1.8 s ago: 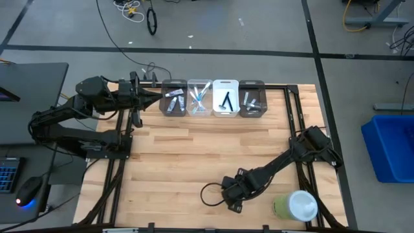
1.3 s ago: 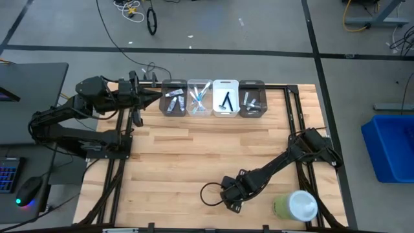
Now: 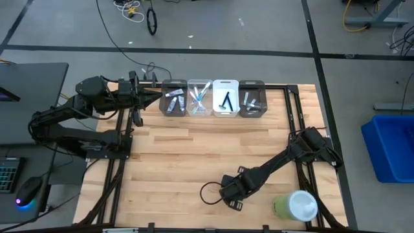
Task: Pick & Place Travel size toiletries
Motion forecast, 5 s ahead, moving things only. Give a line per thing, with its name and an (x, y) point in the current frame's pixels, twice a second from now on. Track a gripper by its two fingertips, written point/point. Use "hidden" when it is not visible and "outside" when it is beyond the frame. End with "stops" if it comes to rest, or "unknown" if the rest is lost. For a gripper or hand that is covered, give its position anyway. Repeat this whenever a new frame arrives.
small white toothpaste tube: hidden hidden (202, 145) (202, 119) (200, 101) (198, 95) (198, 91) (199, 87) stops
robot's left gripper: (163, 94)/(163, 95) (163, 94)/(163, 95) (163, 94)/(163, 95) (163, 94)/(163, 95) (178, 96)/(178, 97) (184, 87)/(187, 94) (184, 83)/(190, 94) (194, 85)/(201, 96) (196, 84)/(203, 94) (201, 84)/(208, 94) (202, 85)/(206, 91)
robot's right gripper: (235, 193)/(236, 188) (220, 180)/(221, 176) (205, 159)/(207, 156) (202, 120)/(204, 117) (201, 99)/(204, 96) (200, 97)/(202, 94) (199, 92)/(200, 88) stops

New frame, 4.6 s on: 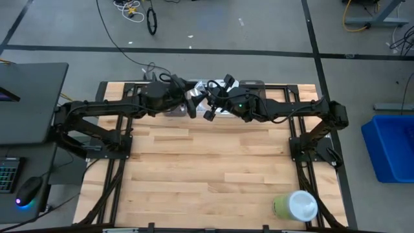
small white toothpaste tube: (201, 88) (201, 88) (201, 88) (201, 88) (201, 88) (199, 86) (193, 79) (187, 73) (184, 76) (182, 83) (180, 91)
robot's left gripper: (201, 83)/(208, 94) (202, 85)/(205, 90) (203, 87)/(204, 89) (203, 87)/(204, 88) (203, 87)/(204, 88) (202, 85)/(202, 86) (195, 78)/(195, 79) (186, 71)/(187, 72) (182, 71)/(182, 71) (175, 72)/(176, 73) (180, 79)/(181, 79)
robot's right gripper: (201, 90)/(203, 87) (201, 90)/(203, 87) (201, 90)/(203, 87) (201, 90)/(203, 87) (201, 90)/(203, 86) (200, 91)/(204, 84) (200, 91)/(204, 85) (212, 92)/(213, 90) (217, 90)/(217, 90) stops

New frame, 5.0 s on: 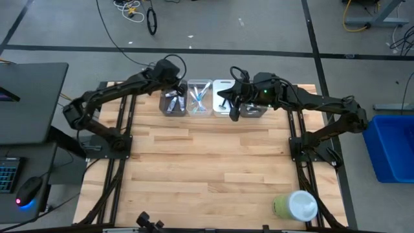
robot's left gripper: (180, 79)/(181, 79) (178, 80)/(179, 81) (180, 80)/(185, 83) (189, 86)/(190, 87) (183, 91)/(184, 91) stops
robot's right gripper: (218, 93)/(218, 93) (219, 92)/(219, 91) (220, 93)/(220, 92) (239, 91)/(239, 91) (253, 101)/(253, 101) (255, 115)/(255, 115) (252, 129)/(252, 129) (253, 132)/(253, 132) (257, 133)/(257, 132) (260, 136)/(260, 135) (259, 136)/(259, 135)

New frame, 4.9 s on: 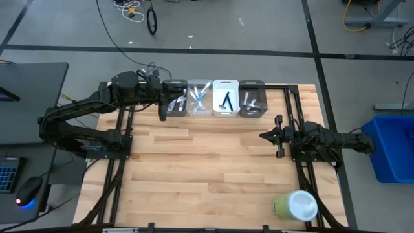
robot's left gripper: (184, 92)/(184, 94) (184, 92)/(184, 94) (184, 92)/(184, 94) (180, 95)/(180, 97) (166, 114)/(166, 116) (161, 123)/(161, 125) (162, 131)/(162, 133) (162, 138)/(162, 140) stops

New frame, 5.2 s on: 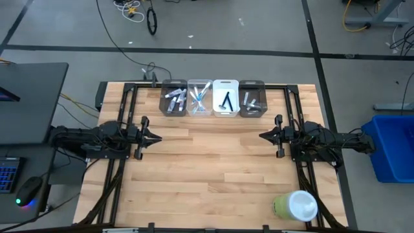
robot's left gripper: (162, 139)/(162, 140) (162, 139)/(162, 140) (162, 139)/(162, 140) (162, 139)/(162, 140) (162, 139)/(162, 140) (162, 139)/(162, 140) (162, 139)/(162, 140) (162, 139)/(162, 140) (162, 139)/(162, 140) (162, 139)/(162, 140) (140, 123)/(140, 125)

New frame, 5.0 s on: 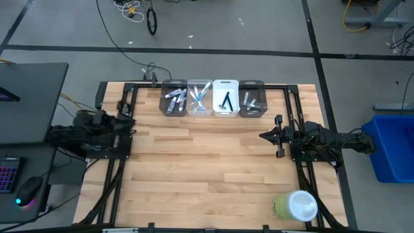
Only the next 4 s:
robot's left gripper: (138, 122)/(137, 124) (135, 120)/(135, 122) (153, 130)/(152, 132) (154, 130)/(154, 131) (162, 137)/(162, 139) stops

